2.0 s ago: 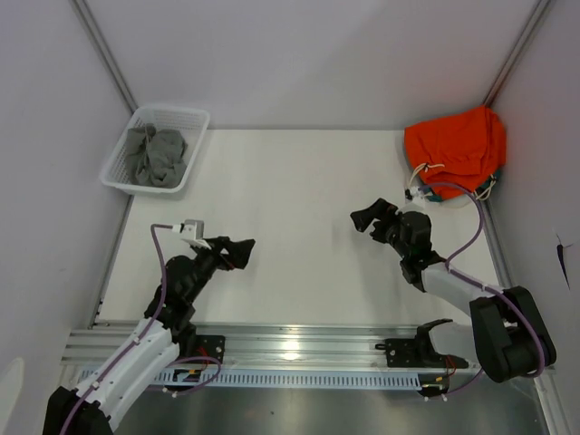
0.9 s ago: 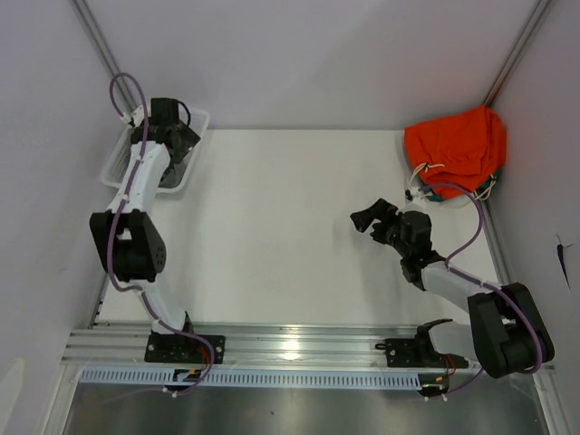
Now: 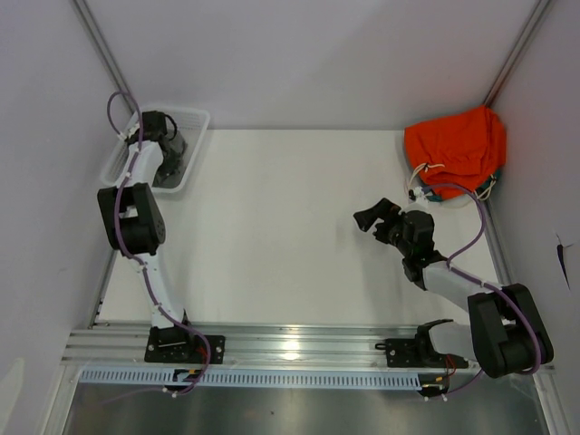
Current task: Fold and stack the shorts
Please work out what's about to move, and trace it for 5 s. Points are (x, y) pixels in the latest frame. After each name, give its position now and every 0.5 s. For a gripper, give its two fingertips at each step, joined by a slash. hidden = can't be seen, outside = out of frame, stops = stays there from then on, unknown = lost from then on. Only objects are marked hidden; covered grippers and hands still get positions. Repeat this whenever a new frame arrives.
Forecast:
grey shorts: (157, 158) (183, 114) (220, 198) (235, 217) (256, 228) stops
robot's left gripper: (173, 171)/(173, 171) (165, 63)/(165, 63) (201, 102)/(201, 102) (254, 188)/(254, 188) (257, 192)/(286, 188) (234, 238)/(262, 231) (234, 276)/(254, 261) (242, 270)/(254, 253) (238, 268)/(247, 253) (238, 268)/(247, 254) (236, 259)/(242, 249)
robot's right gripper: (356, 214)/(376, 223) (357, 214)/(377, 223) (356, 210)/(375, 217) (338, 216)/(357, 213) (315, 228)/(333, 219) (304, 232)/(321, 224) (305, 232)/(323, 223) stops

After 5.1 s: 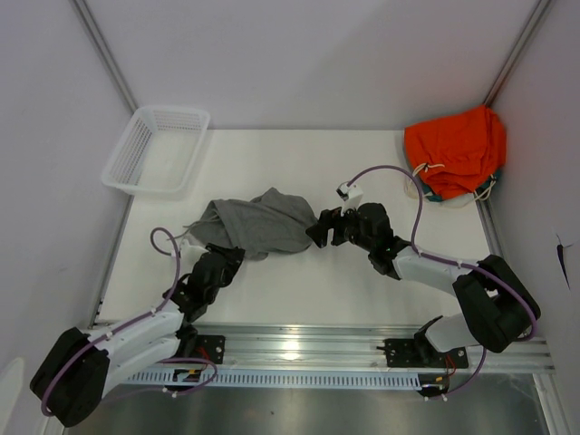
robot's left gripper: (237, 256)/(241, 249) (241, 259)/(247, 250) (243, 258)/(250, 247) (248, 246)/(249, 245) (245, 223)/(246, 222) (250, 231)/(250, 231) (252, 228)/(252, 228) (255, 231)/(255, 231) (253, 230)/(254, 229) (243, 233)/(263, 219) (253, 232)/(268, 216)
robot's right gripper: (306, 231)/(325, 222) (307, 231)/(325, 223) (306, 230)/(325, 222) (306, 230)/(325, 222) (305, 232)/(324, 223) (289, 249)/(305, 235) (269, 239)/(281, 220) (263, 241)/(269, 227) (260, 237)/(260, 237) (262, 232)/(262, 232) (259, 230)/(259, 230)

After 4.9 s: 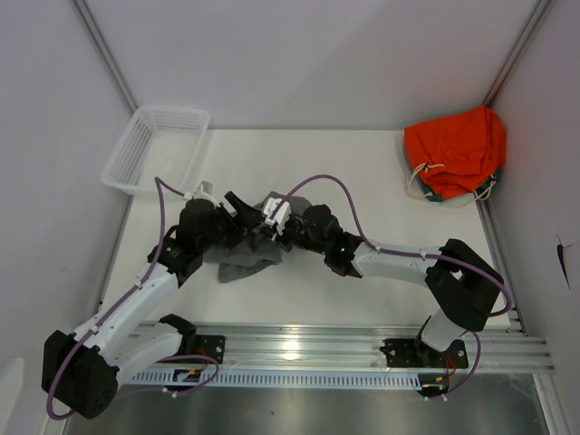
grey shorts: (258, 235) (258, 235) (254, 234) (248, 231) (245, 232) (242, 216) (243, 200) (243, 233) (245, 263) (230, 226) (228, 222)
robot's left gripper: (250, 231)/(266, 215) (258, 230)/(261, 226) (253, 208)/(253, 208) (241, 197)/(241, 197) (233, 197)/(233, 197) (215, 177)/(215, 177) (212, 129)/(212, 129) (208, 166)/(208, 166) (217, 198)/(217, 198) (203, 161)/(203, 161) (204, 159)/(204, 159)
robot's right gripper: (261, 230)/(261, 230) (260, 234)/(260, 234) (264, 246)/(277, 222) (272, 240)/(283, 223) (277, 227)/(283, 220) (285, 196)/(285, 196) (306, 174)/(306, 174) (277, 257)/(277, 257) (283, 276)/(283, 276) (296, 299)/(310, 284) (273, 288)/(290, 276)

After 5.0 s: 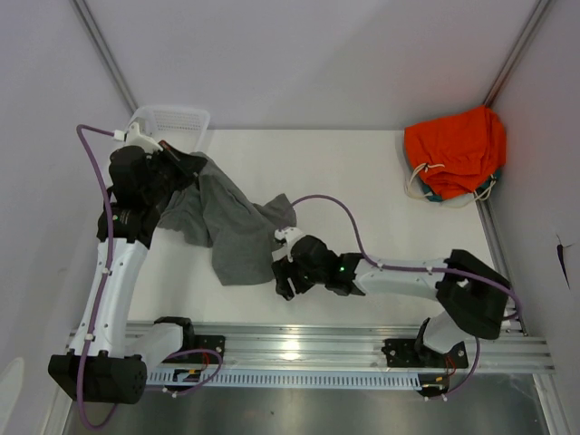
grey shorts: (228, 222) (228, 222) (228, 222) (228, 222) (228, 222) (226, 215) (249, 172) (279, 113) (282, 112) (278, 157) (288, 115)
robot's left gripper: (204, 159)/(204, 159) (204, 160)/(204, 160) (205, 161)/(205, 161) (205, 161)/(205, 161) (205, 163)/(205, 163) (204, 160)/(204, 160) (215, 102)/(215, 102) (229, 42)/(229, 42) (224, 44)/(224, 44) (191, 72)/(191, 72) (224, 46)/(224, 46)
robot's right gripper: (277, 290)/(293, 278) (256, 283)/(269, 274) (261, 279)/(266, 275) (254, 278)/(263, 272) (258, 273)/(258, 272) (279, 274)/(279, 274) (340, 204)/(340, 204) (393, 113)/(393, 113) (409, 93)/(409, 93) (450, 92)/(450, 92) (417, 78)/(417, 78)

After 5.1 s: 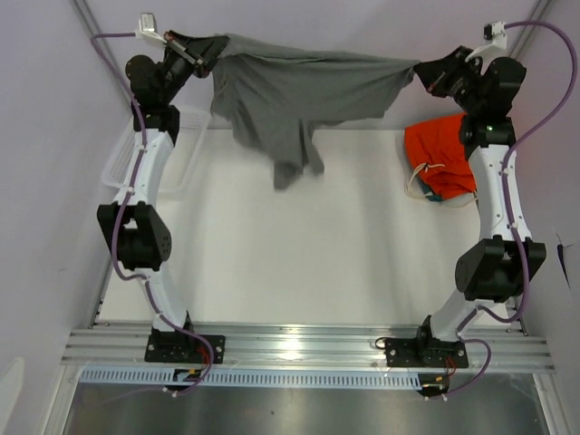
grey shorts: (292, 95) (303, 164) (306, 200) (310, 212) (317, 217) (310, 223) (310, 223) (310, 223) (310, 223) (310, 223) (321, 227)
robot's left gripper: (226, 37)/(226, 37) (257, 172)/(257, 172) (267, 241)/(267, 241) (268, 248)/(268, 248) (260, 234)/(265, 243) (237, 252)/(252, 255) (229, 232)/(250, 222) (211, 216)/(231, 199) (214, 211)/(233, 194) (210, 211)/(228, 193) (212, 201)/(230, 184)
robot's right gripper: (417, 66)/(417, 66) (395, 166)/(395, 166) (413, 212)/(413, 212) (424, 234)/(430, 237) (416, 232)/(430, 238) (384, 229)/(398, 233) (355, 178)/(368, 183) (352, 172)/(364, 178) (353, 168)/(362, 174) (361, 174)/(361, 174) (384, 194)/(384, 194)

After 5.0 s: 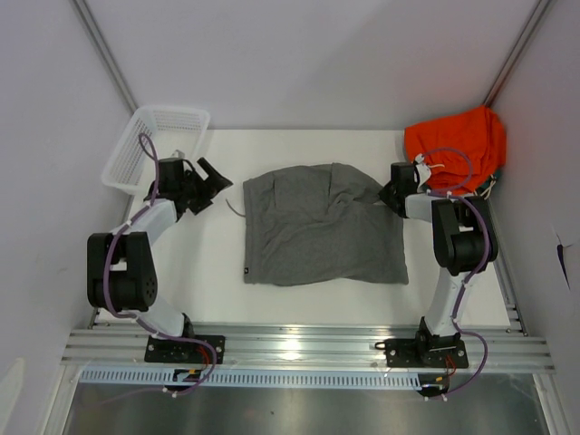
grey shorts: (321, 227) (319, 225) (319, 225) (319, 224) (318, 223) (312, 221) (312, 221) (312, 221) (312, 221) (315, 218) (319, 214)
robot's left gripper: (212, 201)/(230, 184) (230, 187)/(248, 172) (240, 191)/(255, 179) (253, 183)/(253, 183) (230, 184)/(230, 184) (224, 183)/(224, 183) (232, 183)/(232, 183) stops
robot's right gripper: (384, 194)/(384, 194) (378, 180)/(378, 180) (377, 180)/(377, 180) (377, 179)/(377, 179) (391, 192)/(391, 192) (386, 181)/(400, 194) (355, 125)/(367, 130) (323, 163)/(335, 165) (336, 168)/(336, 168) (358, 154)/(358, 154) (346, 137)/(363, 145)

